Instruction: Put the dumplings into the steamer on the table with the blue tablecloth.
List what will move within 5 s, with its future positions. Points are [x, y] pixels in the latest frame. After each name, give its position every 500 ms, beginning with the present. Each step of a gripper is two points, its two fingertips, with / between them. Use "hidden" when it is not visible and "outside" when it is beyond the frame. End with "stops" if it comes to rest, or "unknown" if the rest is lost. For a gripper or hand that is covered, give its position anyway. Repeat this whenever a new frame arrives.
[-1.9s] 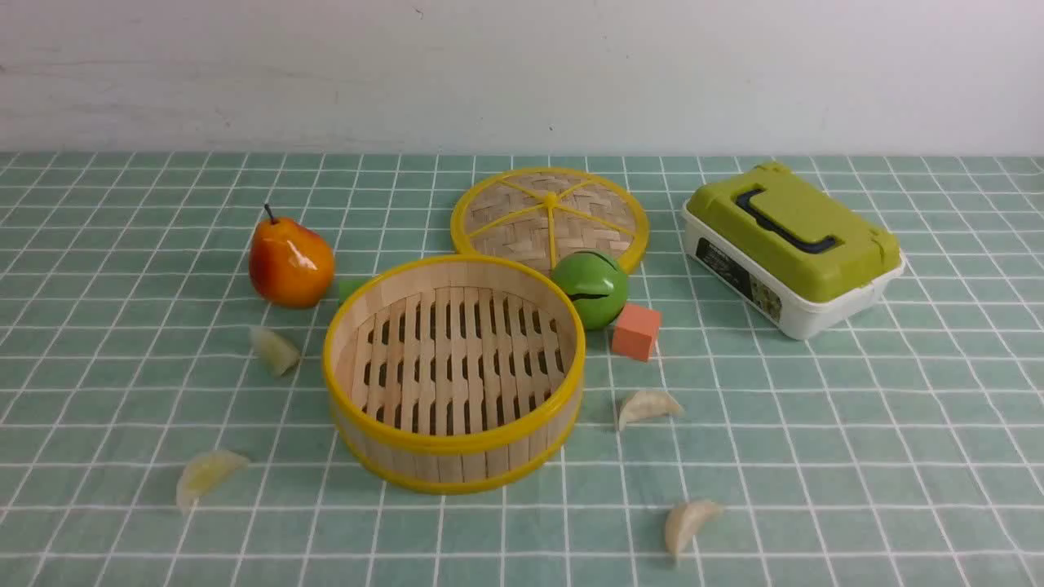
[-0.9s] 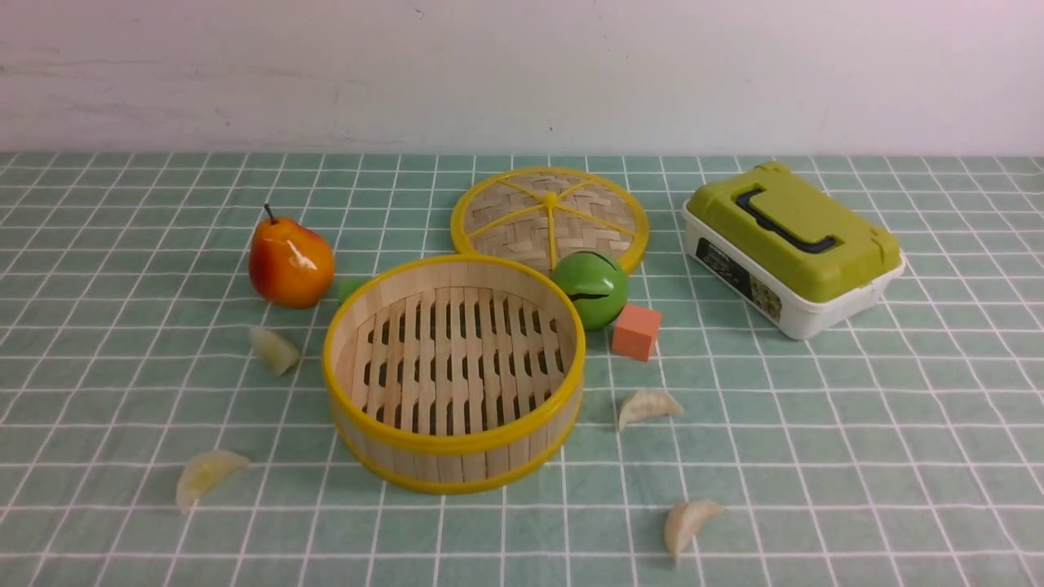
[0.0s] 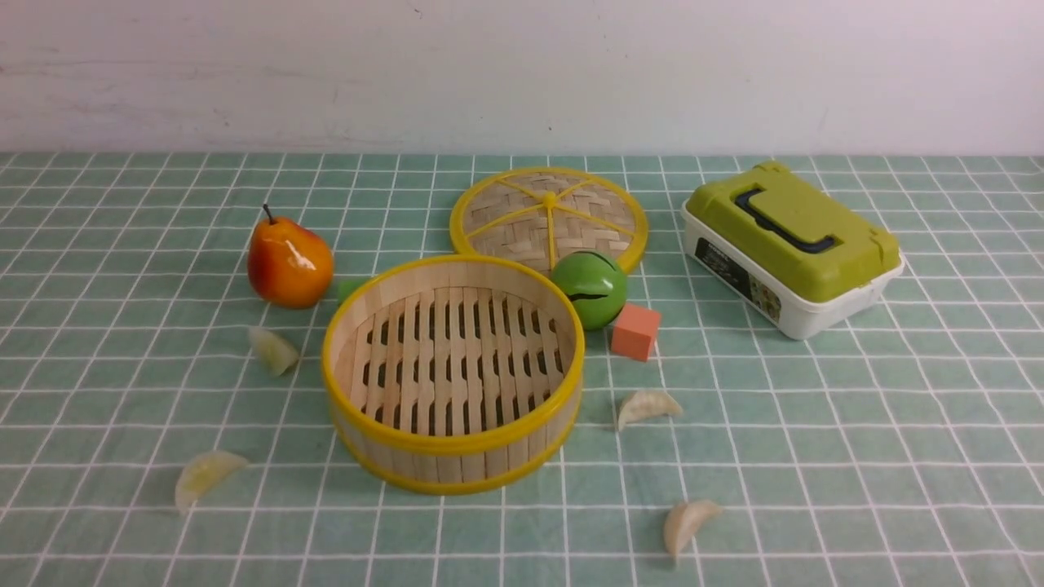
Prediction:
pale green dumpling: [209, 476] [209, 476] [209, 476] [206, 476] [257, 382] [336, 280] [389, 328] [411, 347] stops
pale green dumpling: [274, 349] [274, 349] [274, 349] [274, 349] [274, 349] [274, 349] [274, 349] [274, 349] [274, 349] [276, 349] [288, 308]
robot's left gripper: outside outside [176, 398]/[176, 398] [189, 431]/[241, 442] [197, 461]/[224, 465] [381, 258]/[408, 255] [401, 335]/[438, 329] [293, 226]/[353, 218] [246, 324]/[298, 306] [273, 355]/[300, 345] [270, 266]/[298, 255]
robot's right gripper: outside outside outside [974, 585]/[976, 585] [969, 581]/[972, 580] [969, 562]/[973, 561] stops

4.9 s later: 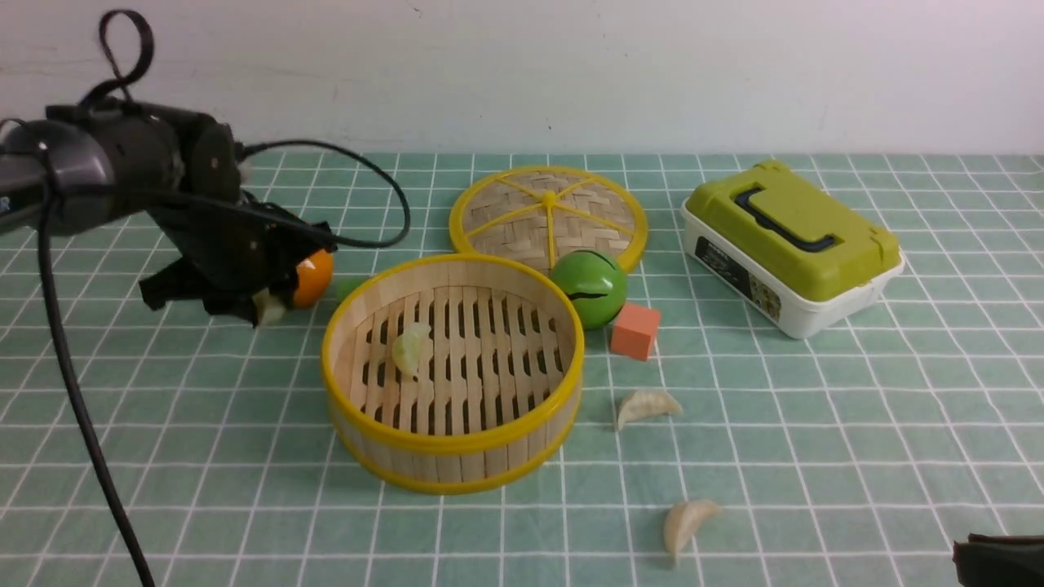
pale green dumpling: [269, 305] [366, 320] [462, 335] [505, 339] [507, 338] [507, 338] [507, 338] [507, 338] hidden hidden [507, 338]
cream dumpling: [688, 523] [688, 523] [688, 523] [688, 523] [688, 523] hidden hidden [674, 528] [572, 467] [469, 407] [440, 399]
robot's left gripper: [265, 301]/[293, 290] [485, 309]/[513, 302] [494, 344]/[531, 337] [455, 246]/[516, 240] [168, 167]/[201, 170] [29, 533]/[29, 533] [37, 504]/[37, 504] [39, 496]/[39, 496] stops
robot's right gripper: [963, 563]/[975, 559] [962, 561]/[976, 556] [962, 561]/[975, 556] [906, 556]/[932, 550] [674, 519]/[721, 511] [649, 505]/[669, 502] [708, 544]/[714, 541] [664, 526]/[711, 510] [636, 475]/[651, 470] [430, 357]/[447, 357] [414, 358]/[458, 363]

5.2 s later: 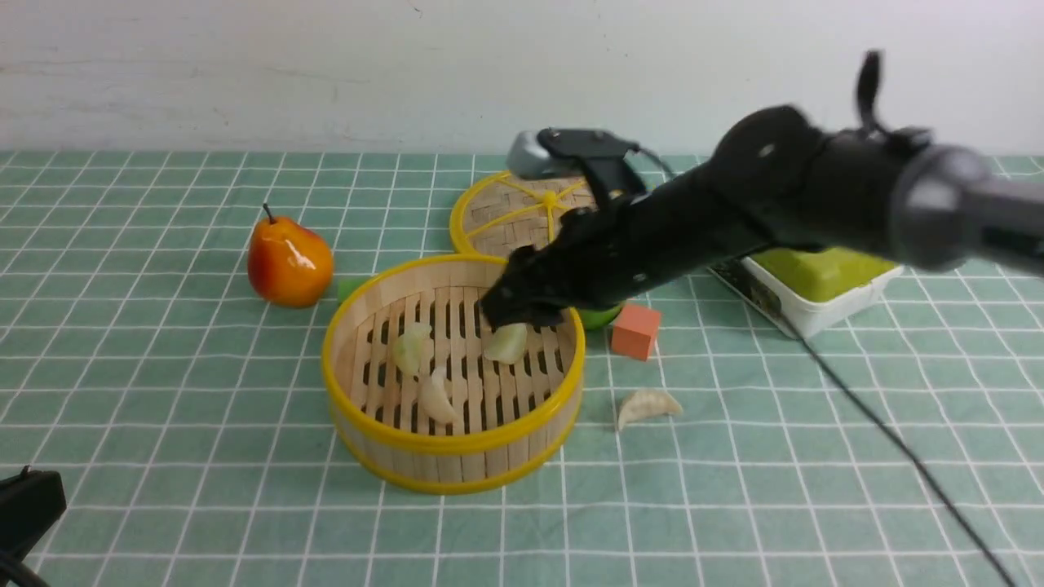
pale green dumpling: [507, 338] [507, 338] [507, 338] [507, 338] [485, 338] [498, 336] stops
cream dumpling: [648, 406] [648, 406] [584, 342] [488, 318] [499, 383] stops
robot's left gripper: [43, 491]/[44, 491] [44, 486]/[48, 486] [52, 490]/[58, 490] [52, 485]/[60, 486] [50, 489]/[60, 490] stops
robot's right gripper: [482, 316]/[524, 305] [637, 424]/[636, 378] [640, 399]/[646, 379] [482, 330]/[500, 322] [481, 367]/[524, 357] [829, 19]/[830, 19] outside outside outside outside outside

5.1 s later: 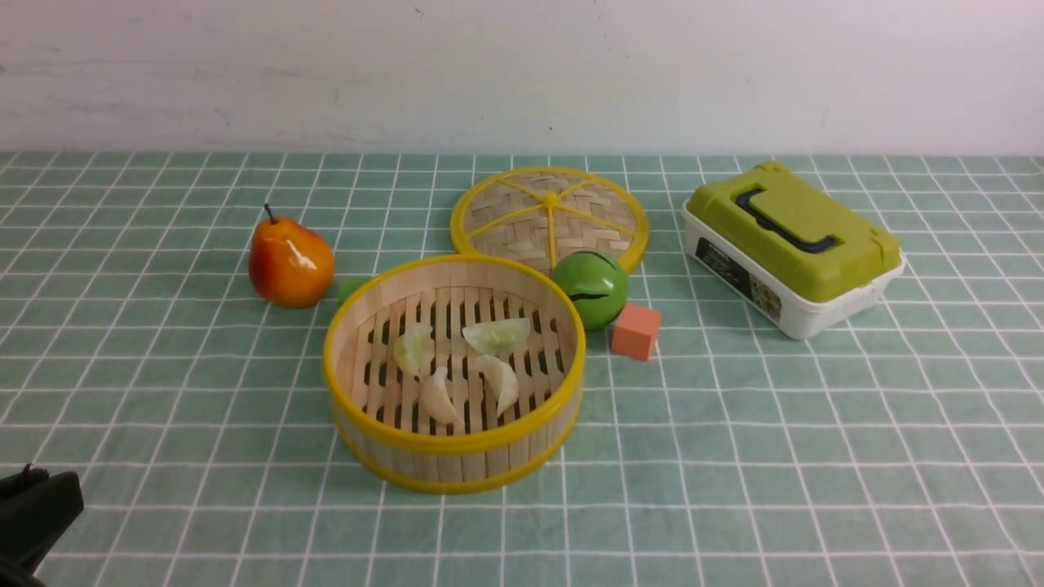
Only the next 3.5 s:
robot's left gripper: [42, 489]/[67, 493] [40, 489]/[69, 493] outside/[2, 509] outside outside stops

